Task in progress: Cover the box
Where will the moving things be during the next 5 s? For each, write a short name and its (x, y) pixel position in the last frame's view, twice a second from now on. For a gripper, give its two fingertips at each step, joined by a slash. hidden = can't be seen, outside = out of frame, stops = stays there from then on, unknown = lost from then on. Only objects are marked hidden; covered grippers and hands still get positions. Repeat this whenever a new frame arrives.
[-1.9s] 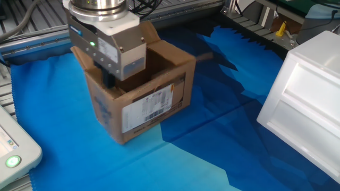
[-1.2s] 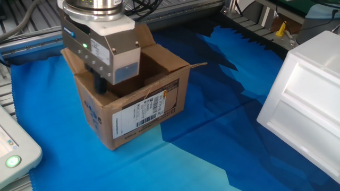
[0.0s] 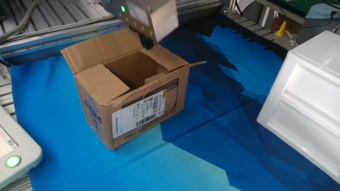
robot gripper: (146, 47)/(150, 49) (113, 35)/(117, 37) (102, 36)/(107, 38) (92, 36)/(96, 39) (92, 36)/(96, 38) (95, 36)/(99, 38) (96, 37)/(100, 39) (97, 39)/(101, 41) (100, 42)/(104, 44) (107, 52)/(111, 54) (111, 61)/(115, 64)

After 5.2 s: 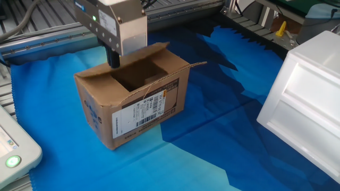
robot gripper: (112, 65)/(115, 68) (112, 72)/(116, 75) (111, 76)/(115, 79) (110, 78)/(114, 81) (110, 80)/(113, 83) (109, 80)/(113, 83) (109, 80)/(113, 82) (112, 73)/(116, 75) (117, 66)/(121, 68) (133, 67)/(138, 70) (171, 89)/(176, 92)

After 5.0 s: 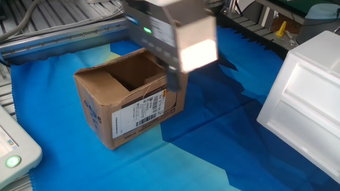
robot gripper: (171, 89)/(176, 92) (182, 91)/(188, 94) (167, 90)/(172, 93) (156, 82)/(161, 84) (148, 69)/(152, 72) (134, 66)/(138, 68) (132, 75)/(136, 77) (131, 83)/(135, 86) (129, 86)/(132, 88) (128, 80)/(132, 83) (133, 67)/(138, 70)

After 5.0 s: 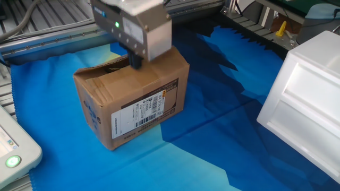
robot gripper: (133, 67)/(138, 70) (134, 49)/(138, 51) (123, 50)/(128, 52) (120, 51)/(128, 56) (117, 52)/(131, 61) (118, 55)/(134, 65) (121, 58)/(137, 67) (119, 60)/(135, 70) (119, 63)/(135, 73) (121, 67)/(134, 76) (123, 72)/(131, 77)

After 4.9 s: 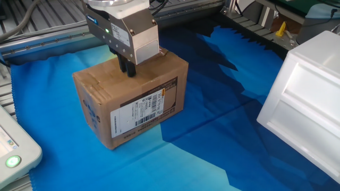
robot gripper: (123, 72)/(131, 77) (124, 73)/(130, 77) (124, 75)/(128, 77) (123, 74)/(127, 77) (123, 73)/(127, 76) (123, 74)/(127, 76) (122, 74)/(126, 77) (121, 75)/(126, 77) stops

